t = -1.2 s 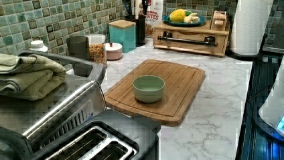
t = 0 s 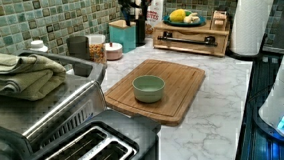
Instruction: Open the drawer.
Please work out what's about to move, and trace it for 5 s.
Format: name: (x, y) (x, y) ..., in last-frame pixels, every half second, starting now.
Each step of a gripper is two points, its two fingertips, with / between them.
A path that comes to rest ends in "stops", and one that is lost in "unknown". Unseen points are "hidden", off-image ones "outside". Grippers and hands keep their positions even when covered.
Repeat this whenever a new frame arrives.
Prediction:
wooden drawer with black handle: (191, 36) (191, 36) (191, 36) (191, 36) (191, 36) (191, 36) (191, 36) (191, 36) (190, 37) (189, 39) (187, 42)
robot gripper: (128, 26)/(144, 20) (149, 27)/(151, 22) (164, 30)/(160, 24) (172, 35)/(173, 28) (176, 40)/(181, 31) (175, 45)/(181, 35) (174, 49)/(180, 39) (175, 52)/(181, 42) (175, 55)/(181, 45) (171, 58)/(179, 47) (168, 62)/(176, 51)

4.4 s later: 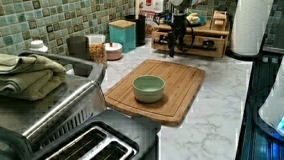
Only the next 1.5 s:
wooden drawer with black handle: (189, 38) (188, 41) (186, 44) (184, 47)
robot gripper: (171, 57)/(179, 46) (169, 61)/(177, 50) (166, 65)/(175, 53) (163, 69)/(172, 57)

